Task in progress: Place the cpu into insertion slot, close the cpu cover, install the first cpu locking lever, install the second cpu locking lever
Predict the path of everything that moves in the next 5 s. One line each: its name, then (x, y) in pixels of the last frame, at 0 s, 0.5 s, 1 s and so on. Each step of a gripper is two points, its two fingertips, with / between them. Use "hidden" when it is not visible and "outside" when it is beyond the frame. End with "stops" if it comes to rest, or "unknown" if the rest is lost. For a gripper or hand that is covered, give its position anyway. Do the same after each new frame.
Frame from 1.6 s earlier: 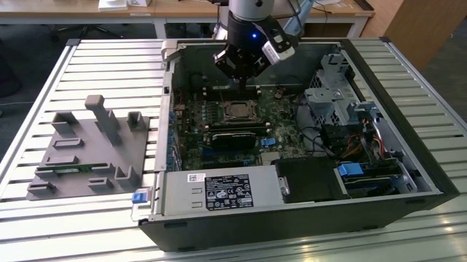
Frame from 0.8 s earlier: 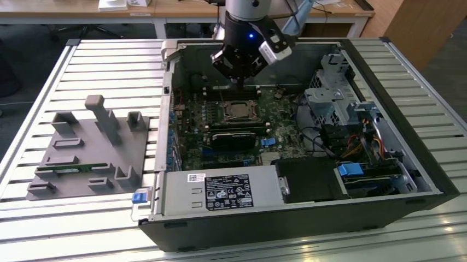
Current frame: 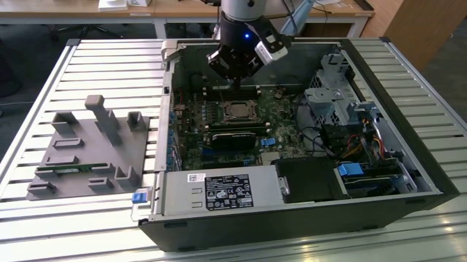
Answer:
gripper: (236, 94)/(235, 94) (231, 94)/(231, 94) (230, 95)/(229, 95) (229, 96)/(229, 96) (229, 96)/(228, 96) (228, 96)/(228, 96) (225, 97)/(225, 97) (223, 97)/(223, 97) (222, 97)/(222, 97) stops

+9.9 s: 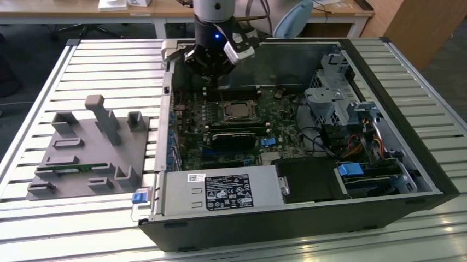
metal cpu locking lever: (221, 95) (221, 95) (222, 95) (223, 94) (223, 94) (223, 94) (225, 94) (232, 95) stops
gripper: (214, 90)/(214, 90) (216, 90)/(216, 90) (219, 90)/(219, 90) (220, 90)/(220, 90) (220, 90)/(220, 90) (221, 90)/(221, 90) (223, 90)/(222, 90) (225, 90)/(225, 91) stops

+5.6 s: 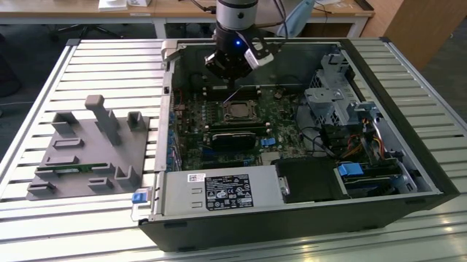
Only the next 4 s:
gripper: (231, 92)/(230, 92) (231, 91)/(231, 91) (232, 92)/(232, 92) (234, 92)/(233, 92) (235, 92)/(235, 92) (236, 93)/(236, 93) (238, 94)/(237, 94) stops

